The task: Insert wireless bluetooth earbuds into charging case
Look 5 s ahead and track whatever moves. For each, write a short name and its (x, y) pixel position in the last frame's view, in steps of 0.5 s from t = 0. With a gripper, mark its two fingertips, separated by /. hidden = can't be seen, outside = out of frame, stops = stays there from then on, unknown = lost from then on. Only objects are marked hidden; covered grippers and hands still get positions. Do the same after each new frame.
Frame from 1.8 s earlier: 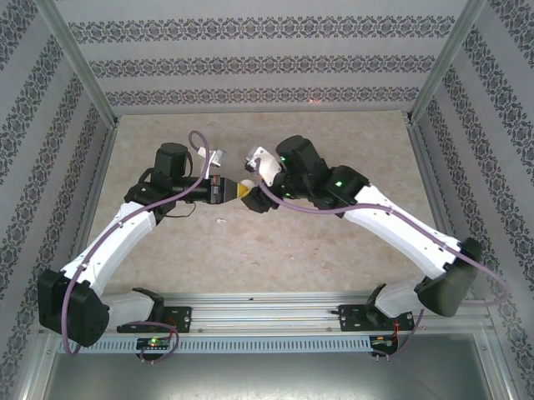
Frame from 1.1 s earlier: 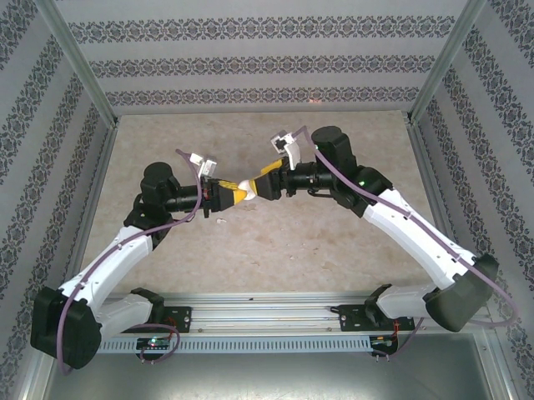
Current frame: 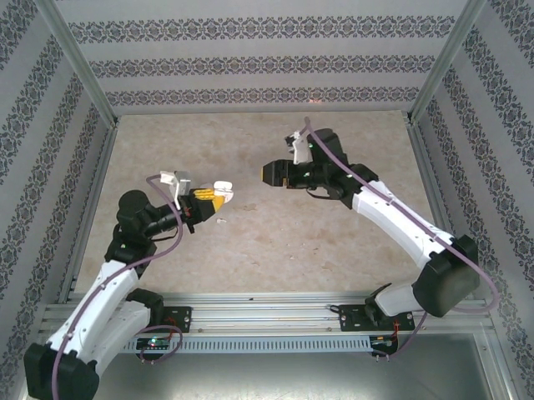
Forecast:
white round charging case: (223, 192) (207, 203) (201, 210) (202, 212) stops
robot's left gripper: (221, 196)/(222, 197) (202, 209)/(203, 210) (200, 217)/(201, 219) (200, 218)/(201, 220) (202, 221)/(204, 222) (204, 218)/(206, 220) (203, 220)/(205, 222) stops
robot's right gripper: (259, 174)/(271, 175) (219, 205)/(230, 201) (209, 221)/(218, 213) (219, 223)/(224, 218) (242, 222)/(245, 220) (242, 216)/(249, 214) (216, 199)/(220, 198) (222, 210)/(225, 209) (225, 220)/(229, 219) (224, 214)/(237, 213) (207, 219)/(215, 220)

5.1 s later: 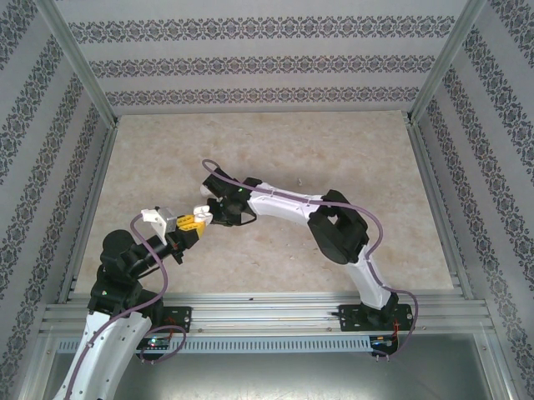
white earbud: hidden hidden hidden (223, 223) (224, 222) hidden hidden (263, 231) stops
robot's right gripper: (207, 220)/(215, 221) (211, 222)/(220, 224) (214, 220)/(223, 222) (216, 220)/(225, 220) (220, 221)/(225, 220) (231, 220)/(233, 220) (259, 230)/(262, 230) (257, 231)/(265, 230) (253, 225)/(262, 224) stops

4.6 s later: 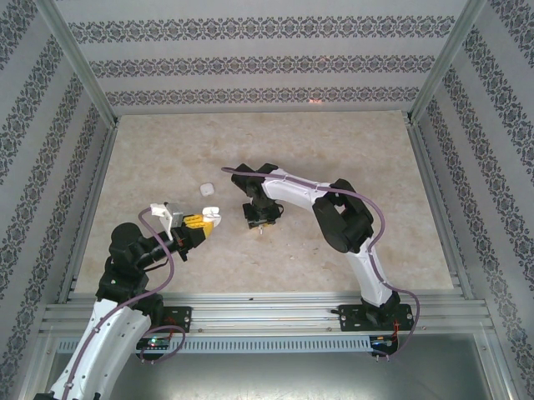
white round charging case: (211, 217) (211, 217) (213, 217) (220, 213) (224, 203) (224, 197) stops
white earbud: (260, 229) (261, 229) (261, 229) hidden hidden hidden hidden hidden (224, 197) stops
robot's left gripper: (210, 222)/(211, 223) (209, 222)/(211, 223) (210, 221)/(211, 223) (218, 218)/(219, 220) (224, 202)/(224, 204) stops
robot's right gripper: (255, 226)/(263, 225) (256, 227)/(262, 226) (258, 223)/(263, 222) (257, 191)/(261, 189) (245, 177)/(249, 174) (221, 185)/(225, 181) (219, 185)/(223, 182) (219, 183)/(222, 180) (216, 176)/(219, 173) (218, 181)/(221, 178) (216, 185)/(219, 182)

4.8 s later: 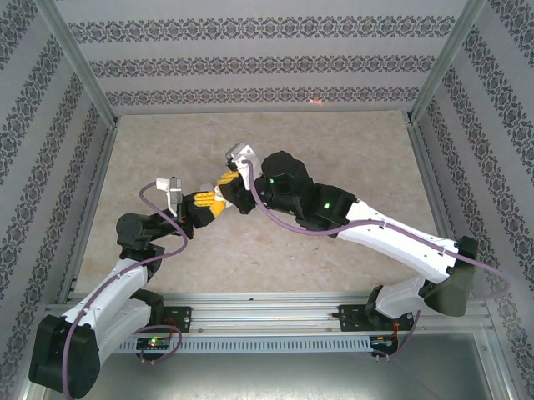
white earbud: (224, 198) hidden hidden hidden hidden (234, 193) (235, 194) (235, 193) (232, 192) stops
white earbud: hidden hidden hidden hidden hidden (300, 182) (300, 182) (300, 183) (308, 193) (303, 209) (300, 215)
robot's right gripper: (218, 182)/(221, 179) (217, 187)/(220, 183) (215, 193)/(219, 189) (211, 190)/(223, 178) (246, 157)/(261, 154) (287, 180)/(298, 181) (289, 163)/(293, 164) (292, 176)/(296, 176) (300, 188)/(306, 189) (278, 215)/(285, 215) (291, 202)/(301, 203)

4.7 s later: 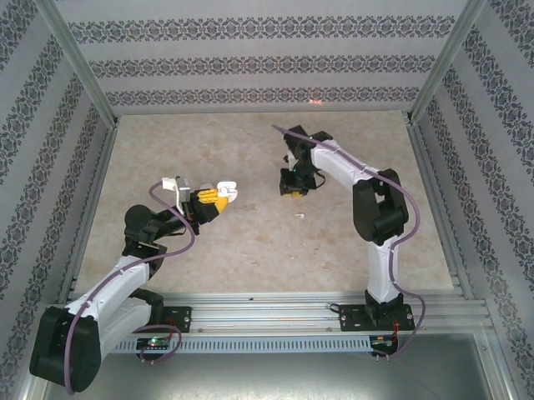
robot's right gripper: (284, 195)/(290, 195) (288, 209)/(301, 210) (281, 211)/(292, 211) (281, 223)/(293, 221) (281, 218)/(292, 216) (287, 208)/(300, 206) (288, 217)/(301, 215) (290, 220)/(302, 218) (295, 222)/(304, 220) stops

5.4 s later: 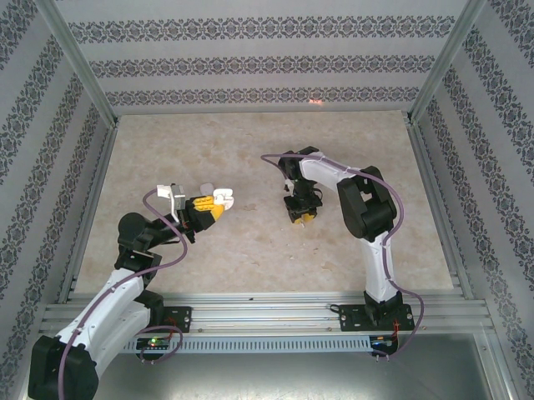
white round charging case: (223, 199) (228, 189) (233, 180) (238, 170) (239, 171) (239, 172) (240, 172) (240, 172) (241, 175) stops
white earbud: (226, 200) (231, 191) (236, 182) (241, 173) (242, 173) (242, 174) hidden hidden (244, 178) (248, 181) hidden
white earbud: (302, 223) hidden hidden hidden hidden hidden (238, 174) (237, 174) (238, 177) (240, 179) hidden
robot's left gripper: (221, 203)/(222, 205) (223, 203)/(223, 205) (231, 185)/(232, 188) (235, 175)/(237, 178) (237, 176)/(238, 179) (237, 177)/(238, 179) (238, 177)/(239, 180) (238, 177)/(239, 179) (239, 180)/(239, 182) (242, 184)/(242, 186) (240, 184)/(241, 186)
robot's right gripper: (297, 222)/(304, 221) (298, 221)/(301, 220) (286, 183)/(289, 183) (271, 163)/(274, 163) (247, 163)/(250, 162) (243, 166)/(246, 165) (240, 168)/(245, 168) (240, 169)/(254, 168) (263, 146)/(274, 149) (237, 163)/(243, 166) (250, 176)/(256, 179)

